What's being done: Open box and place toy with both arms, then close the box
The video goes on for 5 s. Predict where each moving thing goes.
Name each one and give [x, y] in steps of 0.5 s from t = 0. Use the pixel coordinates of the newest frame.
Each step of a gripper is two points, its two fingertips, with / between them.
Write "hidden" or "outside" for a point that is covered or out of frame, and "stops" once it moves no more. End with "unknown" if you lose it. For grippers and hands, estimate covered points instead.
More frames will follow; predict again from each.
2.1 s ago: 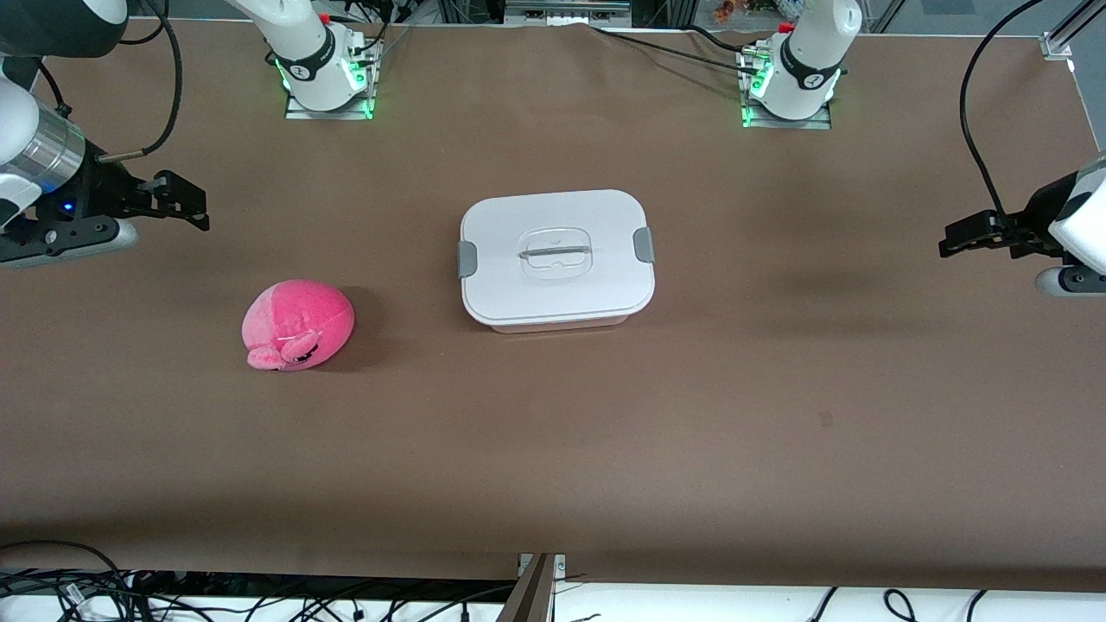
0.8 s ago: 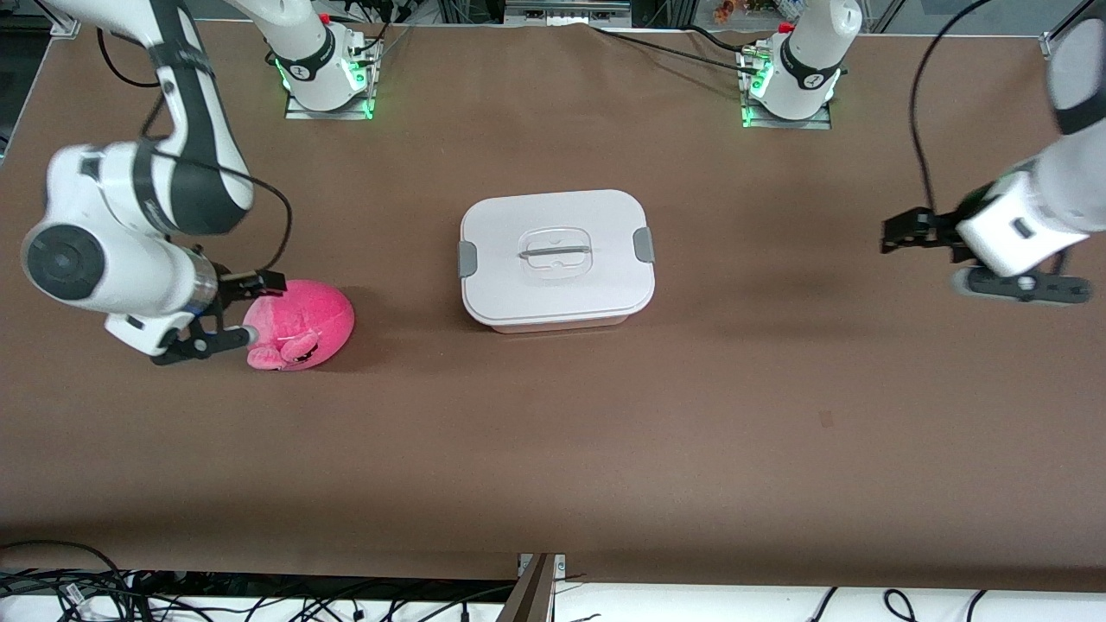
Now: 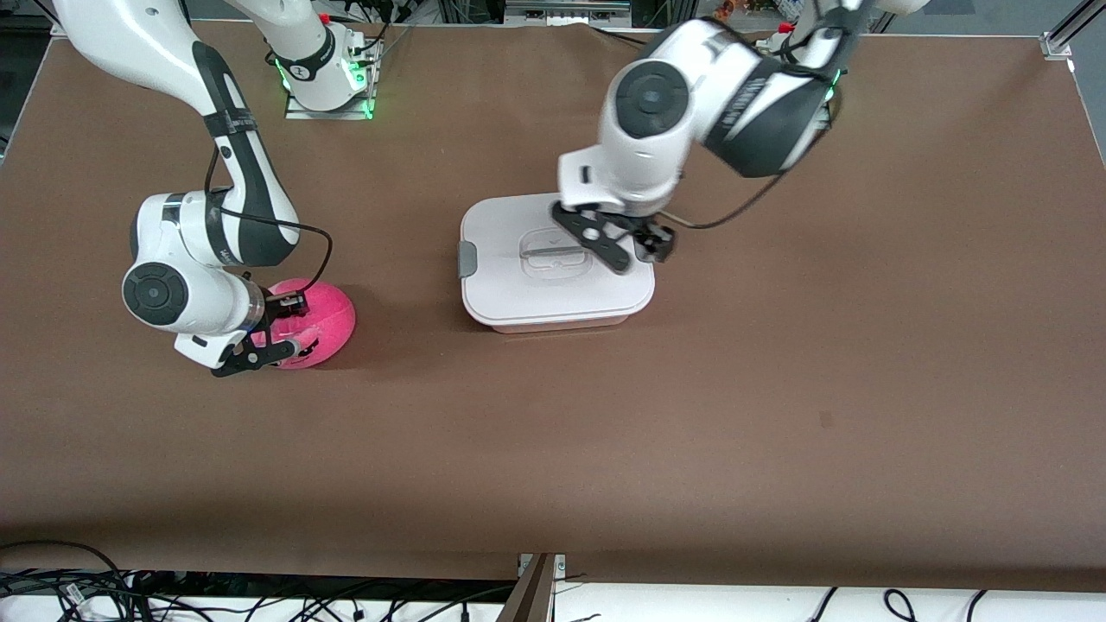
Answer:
pink plush toy: [301, 323] [289, 328] [272, 315] [308, 307] [345, 299] [382, 291] [429, 274] [477, 256] [508, 254] [522, 268] [547, 269]
white box lid with grey clips: [556, 256] [556, 256] [556, 256] [559, 253] [561, 250] [563, 247] [693, 266] [830, 286] [904, 295] stops
robot's left gripper: [601, 216]/[644, 252] [560, 228]/[579, 274] [560, 236]/[569, 283] [561, 243]/[567, 275] [562, 251]/[563, 255] [567, 236]/[567, 239] [643, 226]/[644, 230] [849, 286]/[851, 290] [949, 286]/[951, 290] [938, 287]/[940, 291] [933, 287]/[935, 291]
robot's right gripper: [269, 319]/[298, 311] [267, 320]/[271, 318] [242, 305]/[246, 302] [288, 292]/[291, 288] [310, 289]/[314, 286] [363, 275]/[366, 271] [353, 280]/[356, 276] [452, 247]/[453, 242] [512, 235]/[513, 231] [521, 257]/[521, 253] [553, 277]/[557, 254]

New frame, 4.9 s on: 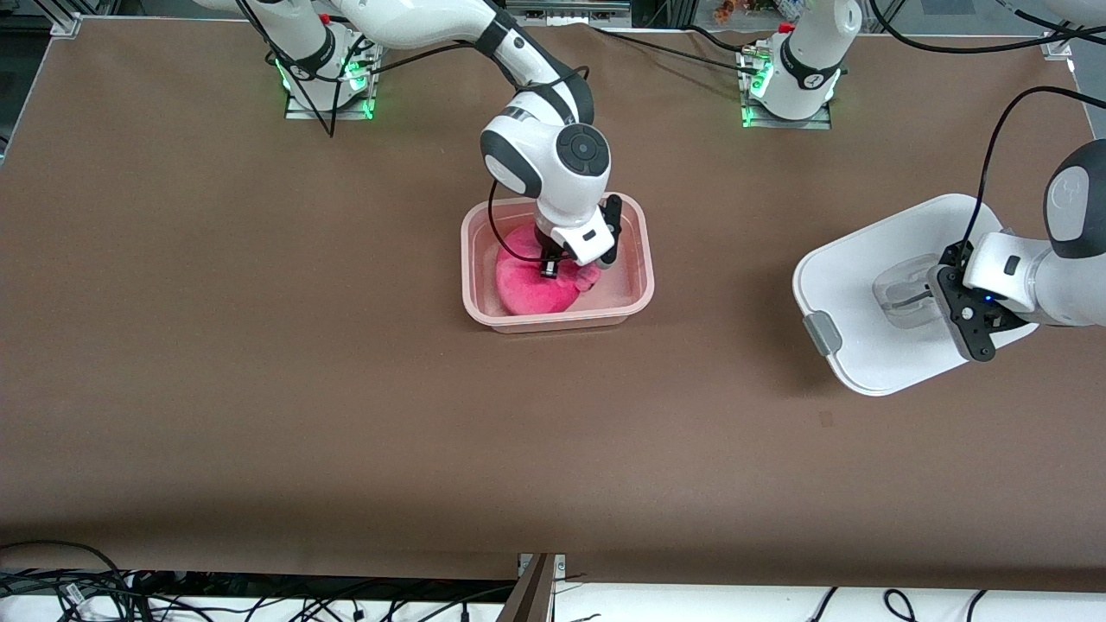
pink plush toy: [543, 270] [568, 268] [572, 268] hidden hidden hidden hidden hidden hidden hidden hidden
white box lid with grey clips: [912, 294] [907, 294] [890, 294] [782, 281] [660, 266] [564, 254] stops
robot's left gripper: [934, 287]/[936, 291] [929, 287]/[931, 291] [909, 288]/[910, 292] [754, 266]/[754, 271] [620, 249]/[620, 253] [571, 245]/[571, 249] [566, 248]/[566, 251] [564, 248]/[565, 251] [562, 248]/[563, 251] [562, 249]/[564, 262] [579, 248]/[591, 296]
robot's right gripper: [546, 272]/[548, 255] [570, 281]/[587, 241] [438, 297]/[483, 258] [287, 254]/[350, 223] [156, 225]/[226, 207] [154, 221]/[225, 205] [122, 221]/[195, 207] [130, 223]/[202, 210] stops

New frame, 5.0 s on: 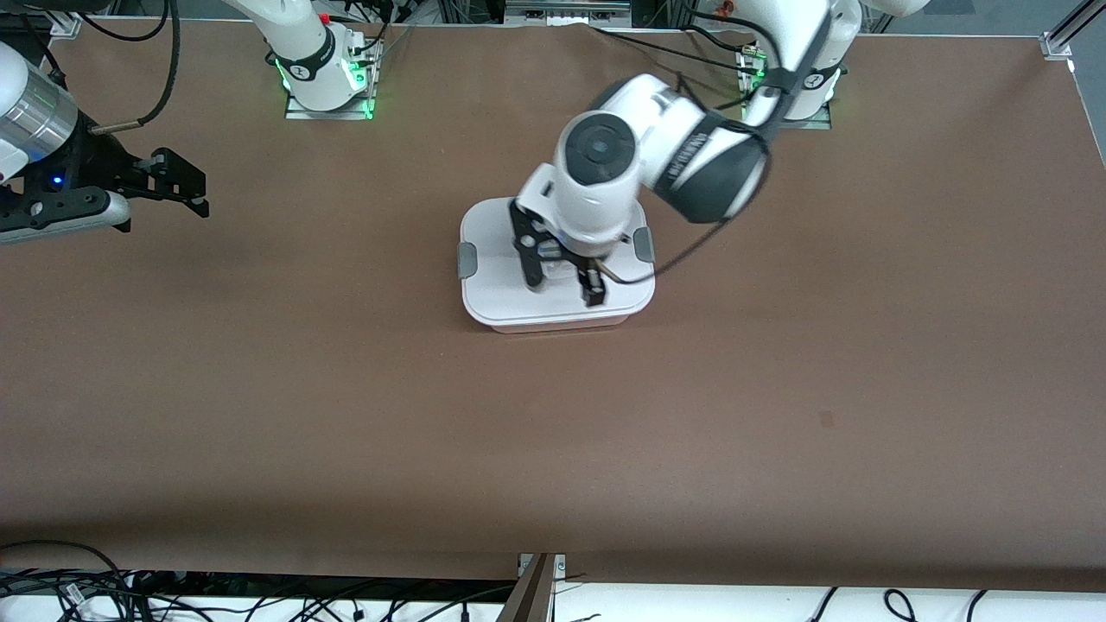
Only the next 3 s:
robot's left gripper: [575, 247]/[587, 292] [712, 308]/[748, 360] [826, 337]/[876, 381] [957, 347]/[1027, 374] [953, 255]/[1021, 260] [935, 240]/[1004, 243] [929, 243]/[998, 246]

